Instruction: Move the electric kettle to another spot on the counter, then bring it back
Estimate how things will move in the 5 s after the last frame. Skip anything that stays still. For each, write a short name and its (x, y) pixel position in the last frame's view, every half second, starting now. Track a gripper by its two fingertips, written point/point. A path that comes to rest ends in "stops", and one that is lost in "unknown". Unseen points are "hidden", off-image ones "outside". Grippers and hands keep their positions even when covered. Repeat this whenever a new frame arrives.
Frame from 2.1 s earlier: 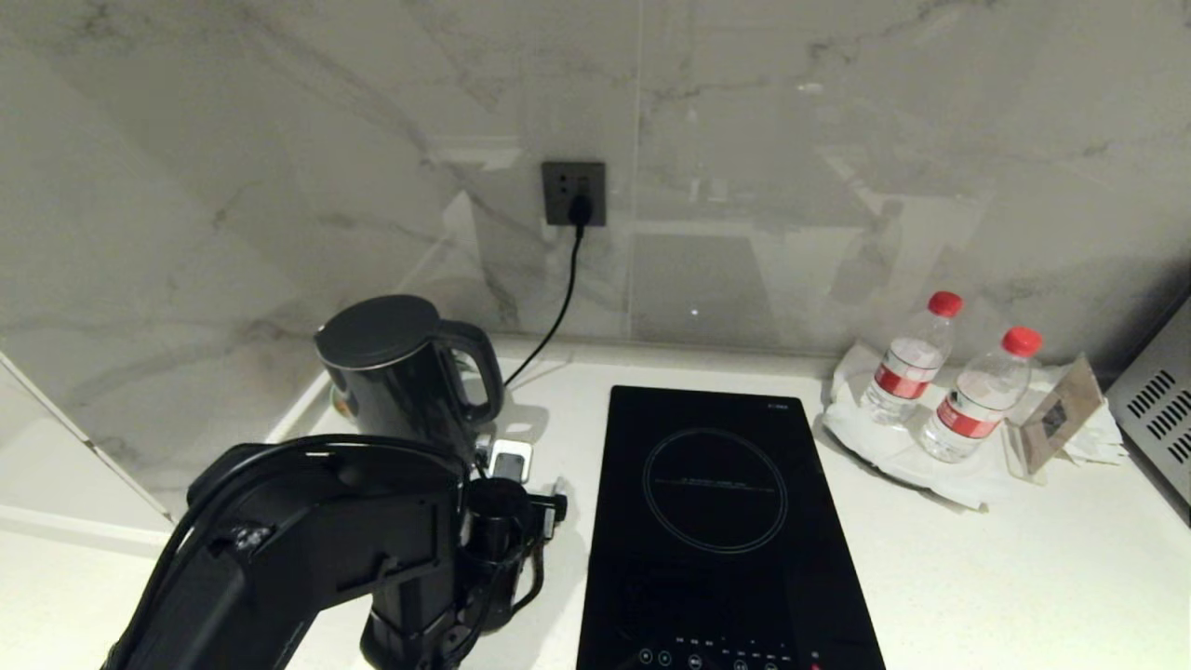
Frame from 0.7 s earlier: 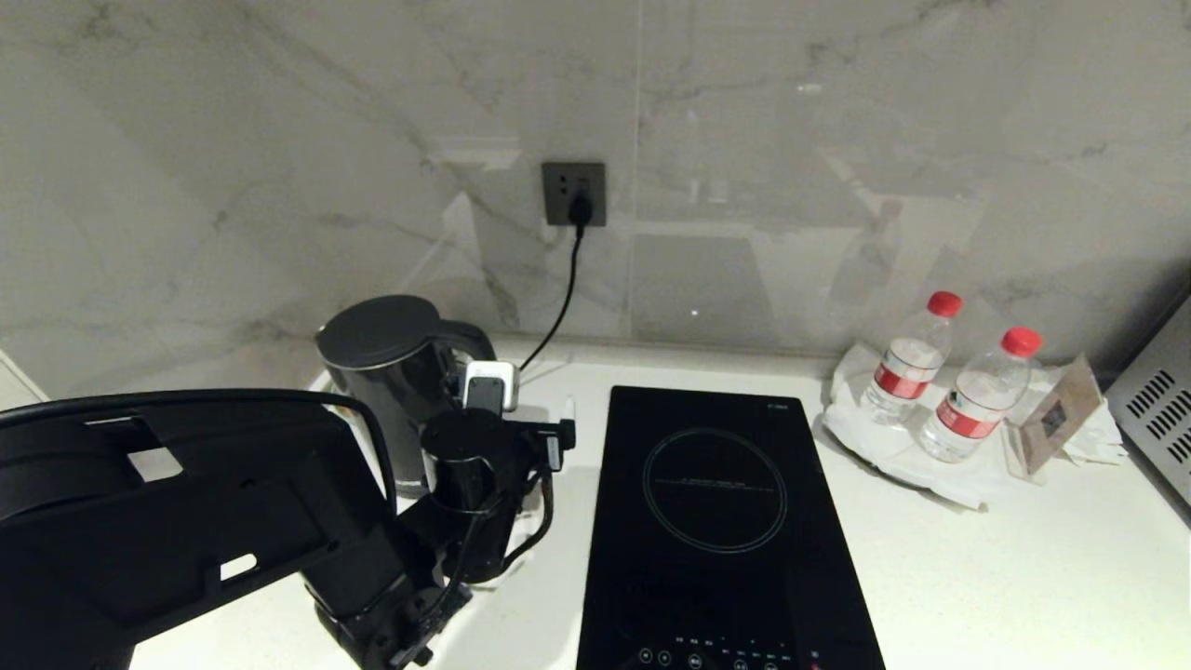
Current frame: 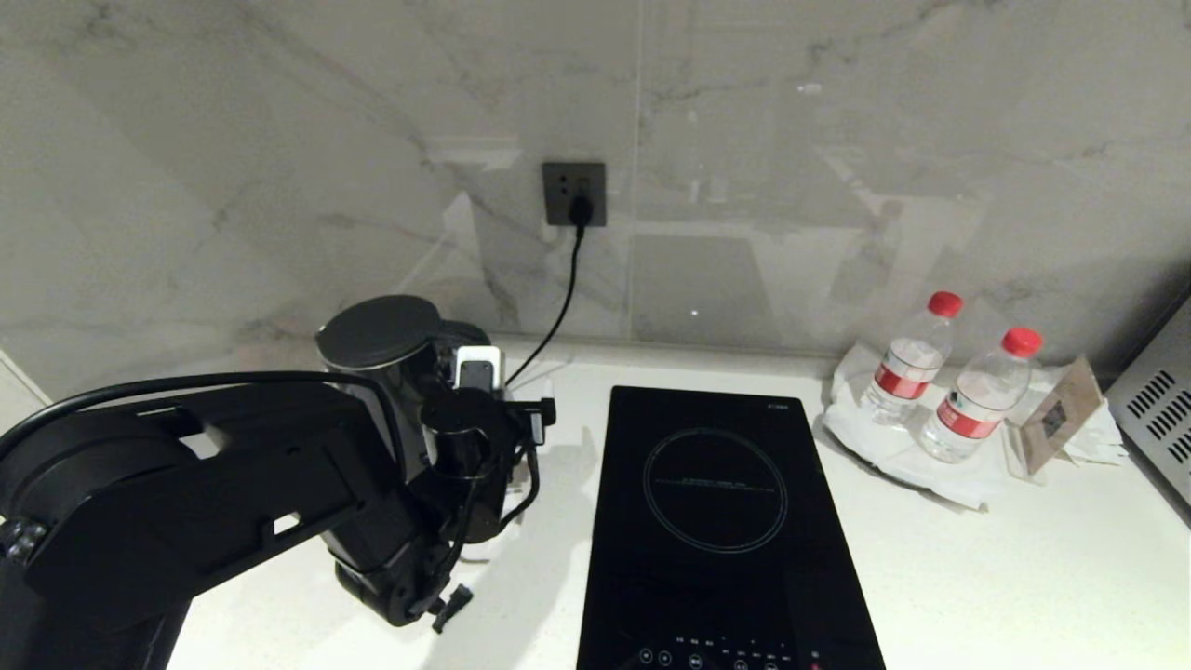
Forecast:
black electric kettle: (411, 393) (411, 393) (408, 391) (409, 391) (411, 393) (415, 393) (422, 393) (426, 393) (419, 389) (405, 381) (390, 372)
robot's left gripper: (467, 379)/(548, 377) (475, 358)/(555, 354) (458, 341)/(536, 336) (460, 339)/(538, 334) (472, 354)/(551, 350) (472, 346)/(552, 343) (493, 345)/(530, 343) (498, 347)/(516, 346) (490, 335)/(509, 334) (478, 315)/(498, 314) (475, 307)/(495, 305)

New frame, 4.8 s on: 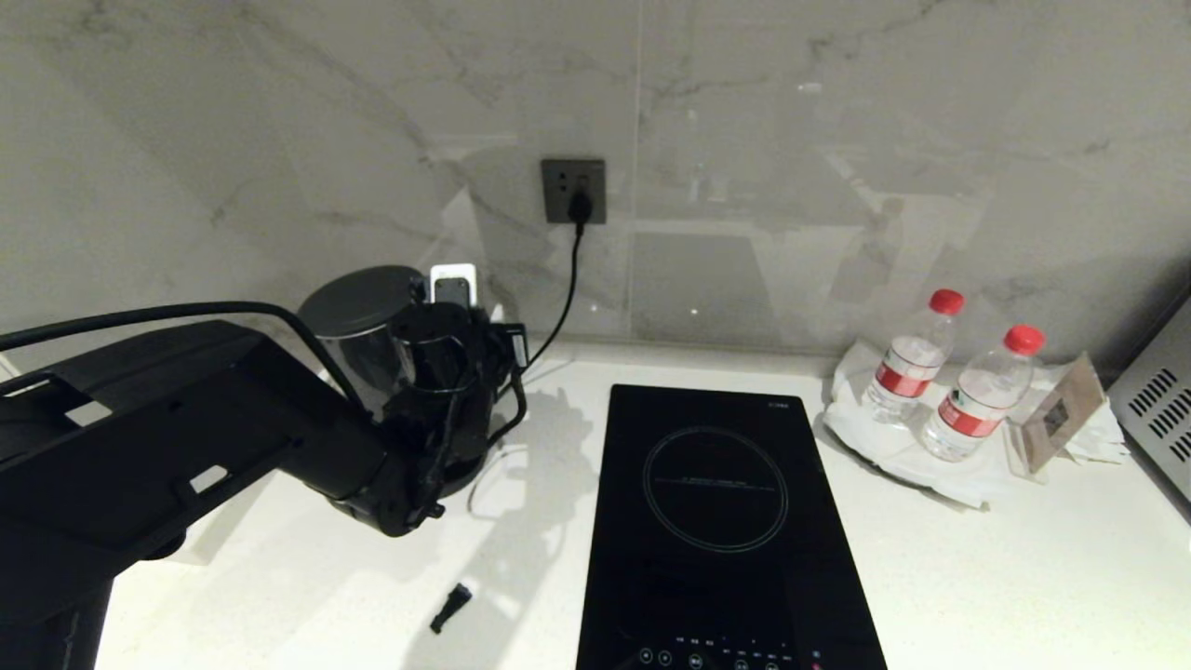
black electric kettle: (396, 372) (380, 373) (359, 383) (343, 410) (327, 437) (313, 462) (308, 472) (288, 505) (272, 514) (271, 507) (270, 499)
robot's left gripper: (475, 305)/(495, 303) (469, 310)/(491, 310) (455, 320)/(479, 321) (432, 353)/(457, 353) (419, 372)/(445, 372) (413, 376)/(439, 376) (410, 386)/(435, 386) (383, 417)/(409, 416) (374, 419)/(400, 418) stops

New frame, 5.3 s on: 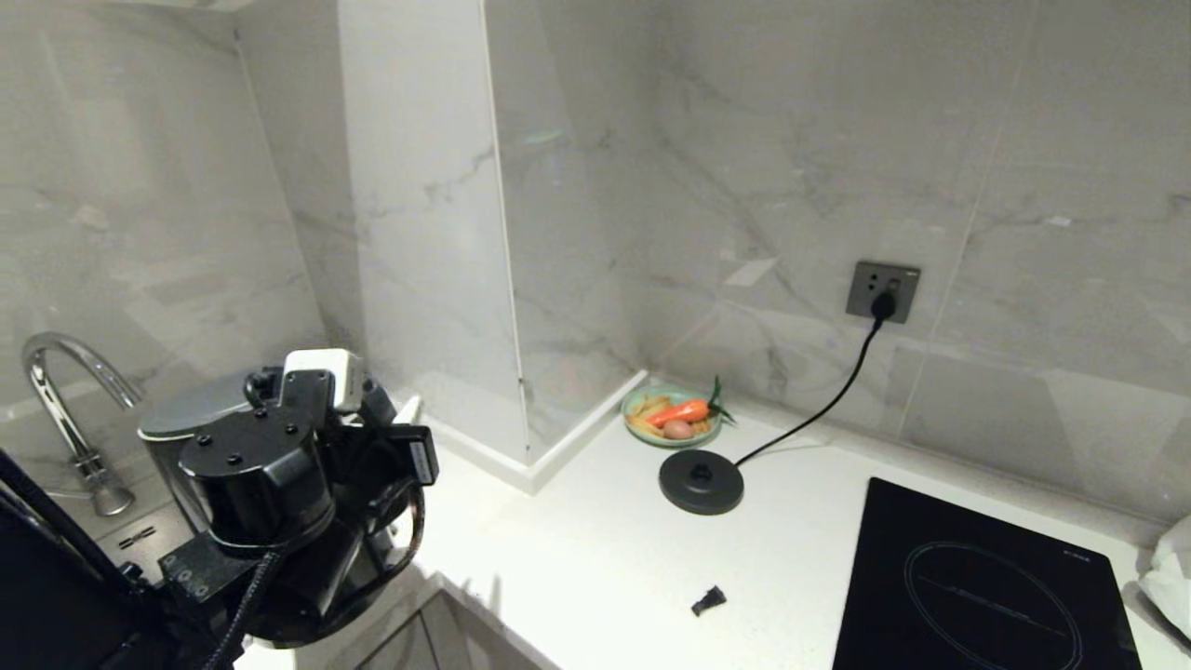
black electric kettle: (270, 495) (350, 448) (404, 423) (428, 425) (421, 432) (416, 434) stops
robot's left gripper: (384, 398)/(410, 396) (435, 355)/(458, 353) (482, 353)/(501, 354) (481, 364)/(499, 365) (478, 378)/(494, 379) (464, 385)/(480, 386) (467, 384)/(483, 385) (460, 386)/(492, 389) (448, 388)/(499, 393) (460, 386)/(518, 393) (465, 386)/(524, 394)

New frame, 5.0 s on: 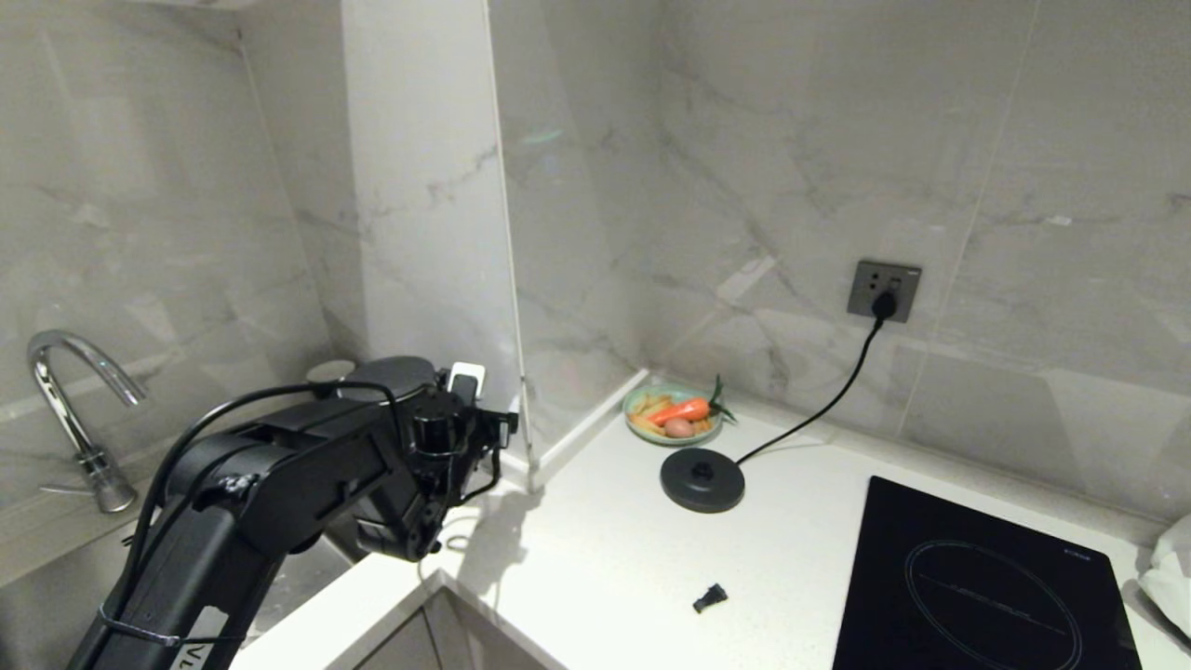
robot's left gripper: (465, 386)/(524, 394) (456, 394)/(519, 401) (444, 408)/(510, 415) (438, 431)/(506, 440) (413, 457)/(488, 464) (345, 459)/(437, 468) (246, 467)/(357, 474) (182, 491)/(219, 492) (34, 552)/(41, 552) outside outside

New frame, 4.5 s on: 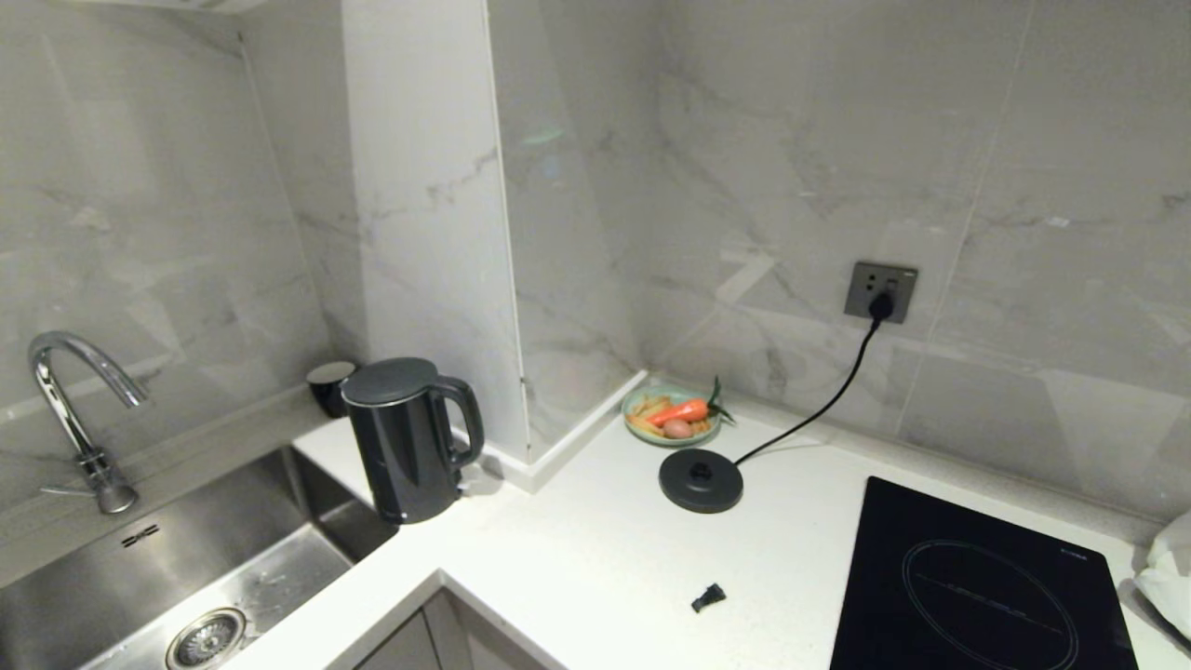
black electric kettle: (409, 439) (409, 439) (409, 439) (427, 436) (480, 428) (533, 419) (648, 425) (816, 445) (965, 462) (989, 462) (1007, 458)

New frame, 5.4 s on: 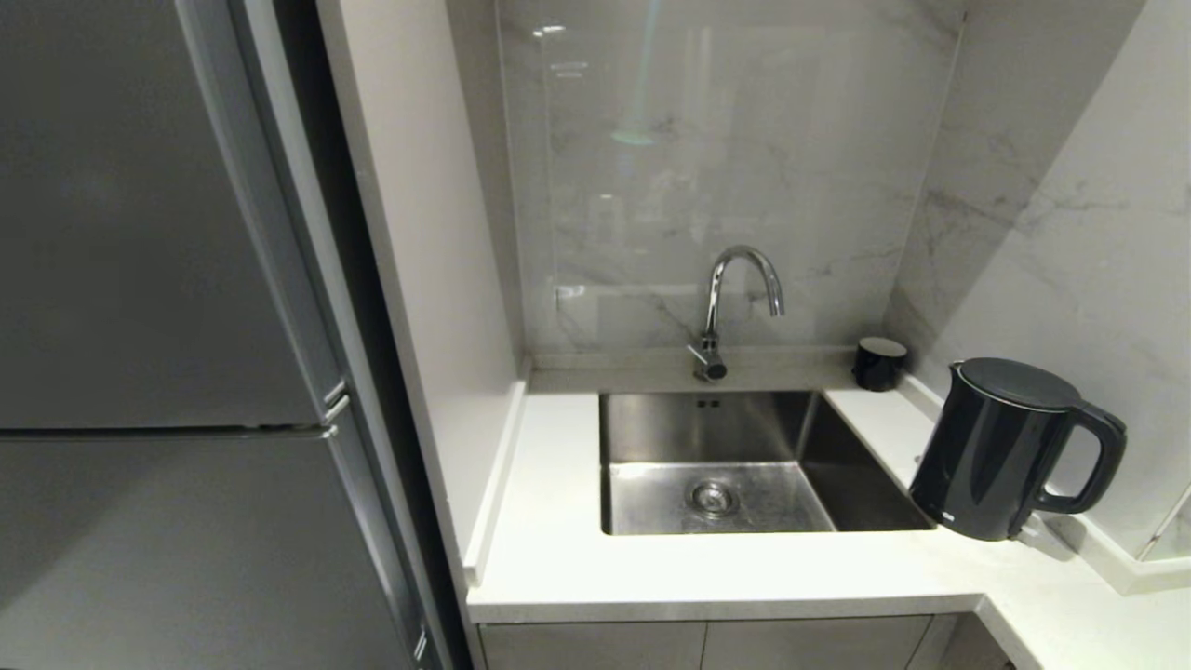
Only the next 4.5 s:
black electric kettle: (1009, 448) (1017, 432) (1027, 411) (1043, 375) (1062, 329) (1080, 287) (1088, 266) stops

